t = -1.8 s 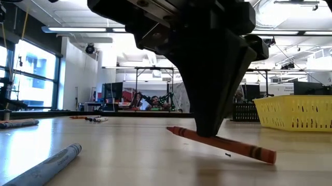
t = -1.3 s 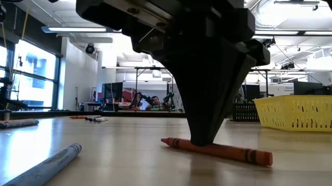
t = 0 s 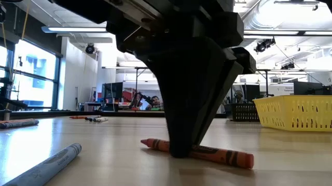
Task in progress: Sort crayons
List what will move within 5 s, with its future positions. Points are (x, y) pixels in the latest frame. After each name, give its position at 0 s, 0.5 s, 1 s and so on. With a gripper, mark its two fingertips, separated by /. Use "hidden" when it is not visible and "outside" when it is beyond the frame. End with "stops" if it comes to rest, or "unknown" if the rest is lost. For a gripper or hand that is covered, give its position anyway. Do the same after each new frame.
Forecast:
orange crayon: (198, 152) (230, 110) (263, 67) (300, 72) hidden hidden hidden hidden hidden hidden hidden
robot's right gripper: (193, 147)/(194, 147) (230, 50)/(230, 50) (242, 46)/(242, 46) (297, 77)/(297, 77) (303, 100)/(303, 100) (303, 100)/(313, 101) (260, 26)/(268, 33) outside/(288, 4) outside outside outside

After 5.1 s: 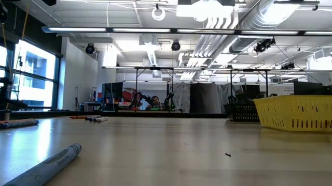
dark crayon: hidden hidden hidden hidden hidden hidden hidden (308, 10) (216, 20) (235, 47) (256, 80)
robot's right gripper: outside outside outside outside outside outside outside outside (210, 16)/(210, 16) (249, 52)/(249, 52) (262, 88)/(263, 88)

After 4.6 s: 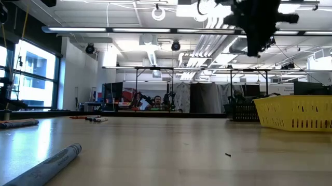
gray-blue crayon: (45, 168) (45, 168) (45, 168) (45, 168) (45, 168) (45, 168) (45, 168) (45, 168) (45, 168) (43, 169) (36, 169)
dark crayon: (245, 53) (259, 87) hidden hidden hidden hidden hidden hidden hidden hidden hidden
robot's right gripper: (253, 58)/(253, 58) (261, 90)/(262, 90) (256, 98)/(256, 98) (249, 99)/(253, 100) (233, 95)/(239, 95) (214, 69)/(219, 73) (144, 47)/(155, 58) (65, 28)/(94, 50) (25, 95)/(69, 112) (43, 166)/(81, 171) (1, 169)/(46, 175)

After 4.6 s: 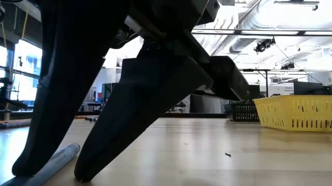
gray-blue crayon: (43, 169) (34, 169) (25, 168) (31, 171) (74, 165) (145, 132) (220, 100) (249, 174) hidden hidden hidden
robot's right gripper: (43, 175)/(82, 179) outside/(33, 171) outside outside outside (195, 131)/(197, 130) (225, 85)/(226, 85) (247, 6)/(247, 6) outside outside outside

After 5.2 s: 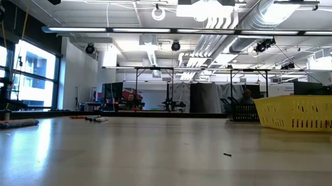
gray-blue crayon: hidden hidden hidden hidden hidden hidden hidden (267, 88) hidden (275, 2) hidden
robot's right gripper: outside outside outside outside outside outside outside (311, 78)/(311, 78) outside (304, 6)/(304, 6) outside

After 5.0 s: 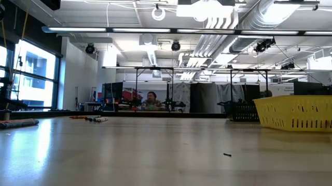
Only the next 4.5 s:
robot's right gripper: outside outside outside outside outside outside outside (221, 48)/(234, 72) (130, 60)/(141, 67) (120, 62)/(128, 66)

